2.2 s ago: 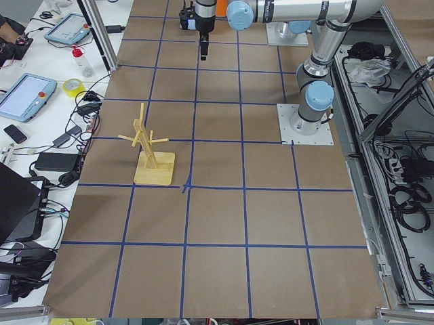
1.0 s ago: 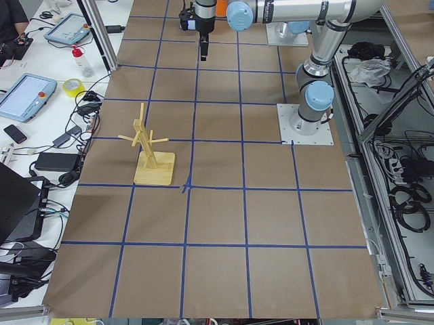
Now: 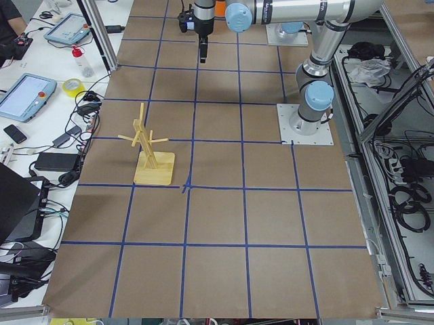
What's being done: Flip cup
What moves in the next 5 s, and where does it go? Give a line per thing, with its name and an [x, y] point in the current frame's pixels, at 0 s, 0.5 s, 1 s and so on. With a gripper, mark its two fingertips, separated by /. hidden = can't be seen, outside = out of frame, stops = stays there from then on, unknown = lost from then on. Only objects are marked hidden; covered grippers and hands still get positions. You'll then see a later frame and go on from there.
light blue cup: [192, 24] [192, 24] [192, 24] [192, 24] [192, 24] [192, 24] [192, 24] [192, 25] [190, 31] [188, 36] [188, 46]
robot's left gripper: [203, 64]/[202, 50] [203, 64]/[202, 51] [203, 64]/[202, 51] [203, 65]/[202, 52] [203, 65]/[202, 52] [204, 65]/[203, 52] [204, 65]/[203, 52] [204, 65]/[203, 52] [202, 64]/[202, 50] [201, 68]/[200, 54] [200, 74]/[198, 60]
robot's right gripper: outside [180, 12]/[184, 4] [183, 23]/[186, 15] [185, 26]/[187, 18] [187, 30]/[190, 22] [186, 30]/[187, 21] [185, 30]/[185, 22] [183, 25]/[182, 18] [180, 24]/[177, 17] [191, 43]/[183, 35] [197, 52]/[185, 47]

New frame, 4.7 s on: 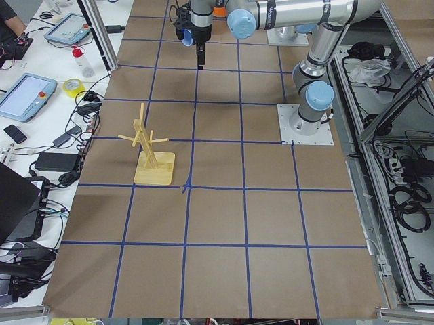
light blue cup: [187, 38] [188, 49] [189, 60] [190, 68] stops
robot's left gripper: [200, 70]/[199, 56] [200, 75]/[198, 61] [200, 76]/[198, 62] [200, 77]/[198, 62] [200, 77]/[198, 62] [201, 77]/[199, 62] [198, 79]/[196, 64] [188, 77]/[185, 60] [186, 75]/[184, 59] [187, 76]/[186, 60] [189, 76]/[188, 61]
robot's right gripper: [194, 46]/[184, 38] [198, 54]/[185, 50] [197, 64]/[184, 62] [198, 74]/[184, 73] [200, 74]/[184, 73] [197, 63]/[182, 60] [199, 30]/[185, 24] outside outside outside outside

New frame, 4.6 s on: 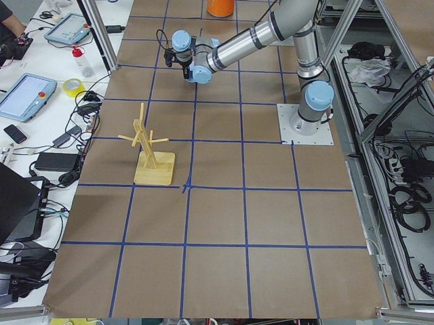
light blue cup: [192, 72] [189, 71] [187, 70] [182, 71] [172, 79] [162, 88] [158, 100] [160, 107] [162, 108] stops
robot's left gripper: [187, 76]/[186, 61] [190, 76]/[189, 61] [190, 72]/[189, 65] [181, 64]/[181, 63] [174, 67]/[174, 67] [161, 72]/[161, 71] [157, 91]/[157, 91] [158, 98]/[158, 97] [160, 100]/[161, 99] [164, 98]/[166, 89] [181, 74]/[182, 62]

